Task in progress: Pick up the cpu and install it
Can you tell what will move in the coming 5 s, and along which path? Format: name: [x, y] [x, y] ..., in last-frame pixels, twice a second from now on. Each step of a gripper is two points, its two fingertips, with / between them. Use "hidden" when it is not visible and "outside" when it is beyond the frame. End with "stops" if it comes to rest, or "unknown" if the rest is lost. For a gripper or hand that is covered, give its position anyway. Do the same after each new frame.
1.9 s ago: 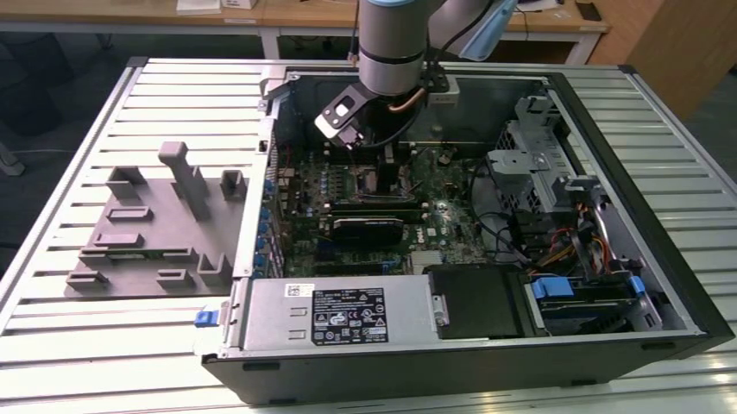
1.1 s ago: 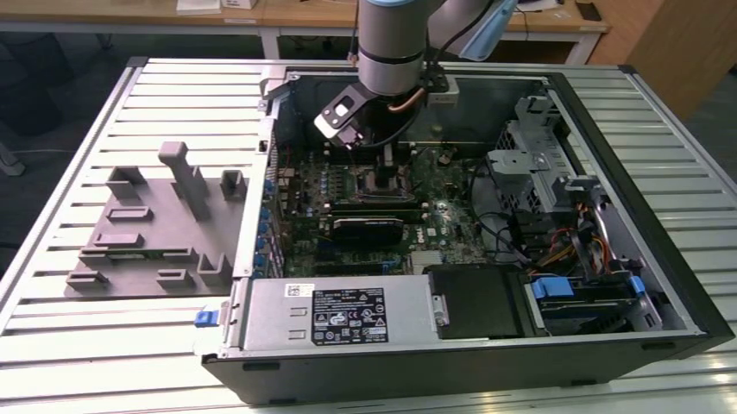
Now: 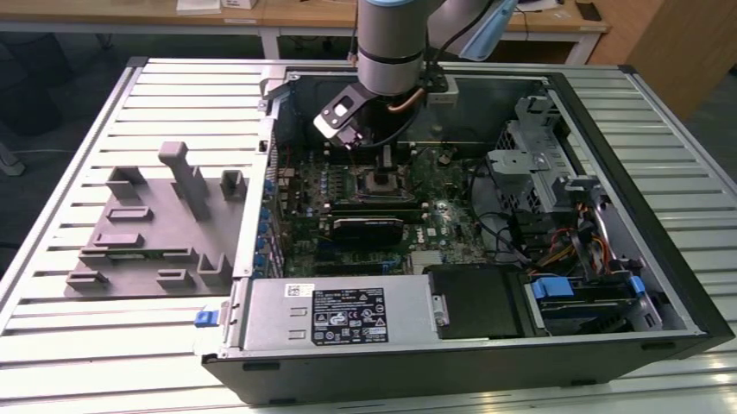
gripper: [381, 180]/[381, 180] [381, 181]/[381, 180] [382, 181]/[382, 181] [382, 181]/[382, 181] [382, 182]/[382, 181] [381, 182]/[381, 182] [381, 182]/[381, 182] [382, 179]/[382, 179] [383, 174]/[383, 174] [384, 167]/[384, 166] [385, 159]/[385, 159]

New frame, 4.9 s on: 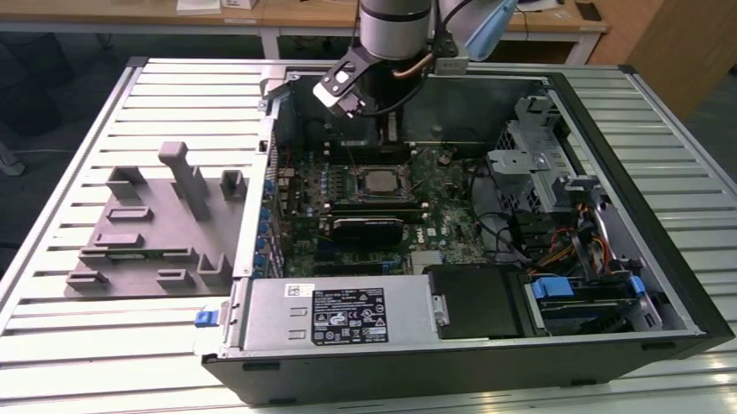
gripper: [385, 161]/[385, 160] [386, 156]/[386, 155] [386, 156]/[386, 155] [386, 156]/[386, 155] [386, 155]/[386, 154] [387, 152]/[387, 151] [387, 152]/[387, 151] [393, 152]/[393, 151] [400, 151]/[400, 151] [408, 151]/[408, 151] [416, 151]/[416, 151]

